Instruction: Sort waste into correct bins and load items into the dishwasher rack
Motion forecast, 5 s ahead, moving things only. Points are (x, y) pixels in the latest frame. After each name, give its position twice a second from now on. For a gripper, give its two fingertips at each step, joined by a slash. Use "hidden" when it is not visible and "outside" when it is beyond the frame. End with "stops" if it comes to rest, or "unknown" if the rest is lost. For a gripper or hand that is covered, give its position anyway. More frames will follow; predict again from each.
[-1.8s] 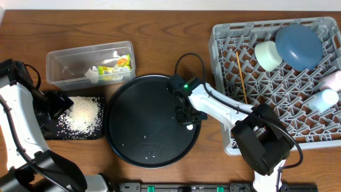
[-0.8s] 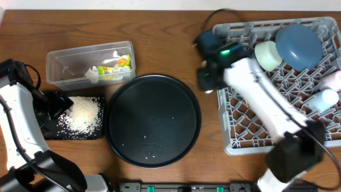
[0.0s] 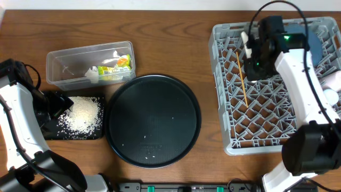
white plastic spoon: (249, 58) (241, 71) (236, 78) stops
robot's left gripper: (52, 131)/(71, 111) (52, 131)/(71, 111) (67, 117)/(88, 101) (105, 102)/(130, 100) (94, 112)/(120, 109) (86, 129)/(113, 124) stops
robot's right gripper: (252, 76)/(254, 75) (245, 84)/(252, 83) (235, 77)/(252, 75) (234, 57)/(258, 57) (259, 75)/(285, 80) (260, 119)/(292, 121) (261, 135)/(293, 138) (261, 135)/(293, 138) (260, 121)/(294, 119) (246, 108)/(279, 102) (242, 112)/(273, 106)

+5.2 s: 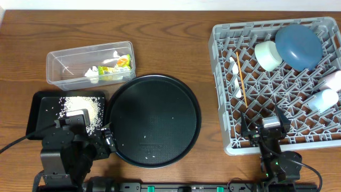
robot's left gripper: (85, 130)/(113, 125) (85, 130)/(113, 125) (82, 131)/(110, 126) (90, 118)/(115, 115) (92, 110)/(117, 108) stops
robot's right gripper: (242, 112)/(273, 106) (242, 112)/(273, 106) (242, 112)/(273, 106) (242, 112)/(273, 106) (242, 112)/(273, 106) (242, 112)/(273, 106) (242, 112)/(273, 106) (249, 109)/(279, 108) (252, 108)/(282, 109) stops

